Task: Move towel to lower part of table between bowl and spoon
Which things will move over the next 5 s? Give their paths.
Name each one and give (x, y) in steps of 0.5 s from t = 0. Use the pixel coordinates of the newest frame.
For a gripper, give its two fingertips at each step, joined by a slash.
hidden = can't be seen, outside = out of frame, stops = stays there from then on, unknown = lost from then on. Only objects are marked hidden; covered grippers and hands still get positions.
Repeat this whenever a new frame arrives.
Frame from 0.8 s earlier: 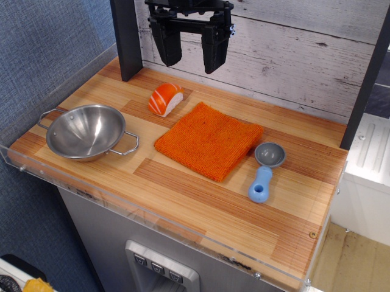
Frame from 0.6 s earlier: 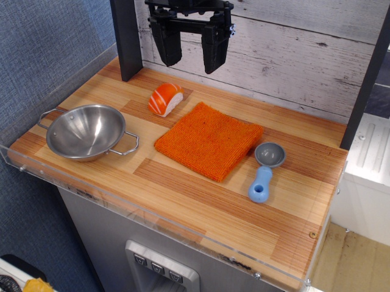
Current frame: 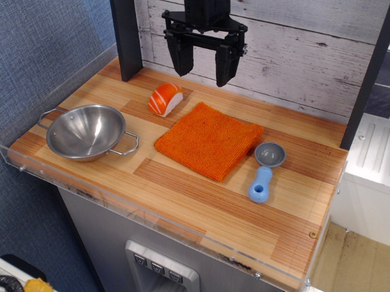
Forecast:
orange towel: (208, 141) (208, 141) (208, 141) (208, 141) (219, 128) (217, 138) (206, 166) (197, 190) (192, 194) (192, 189) (190, 173)
black robot gripper: (183, 75)/(222, 86) (191, 98)/(230, 113) (182, 112)/(220, 127) (186, 124)/(223, 138) (201, 119)/(237, 131) (200, 131)/(237, 143) (189, 157)/(227, 170) (179, 178)/(218, 193) (173, 181)/(213, 195) (174, 165)/(217, 179) (170, 143)/(215, 156)

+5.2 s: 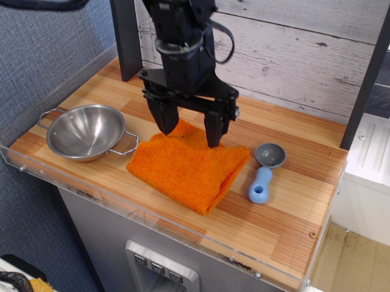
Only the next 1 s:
orange towel: (188, 166) (183, 165) (169, 181)
black robot gripper: (168, 134)/(213, 147) (161, 135)/(206, 144) (167, 136)/(210, 145)

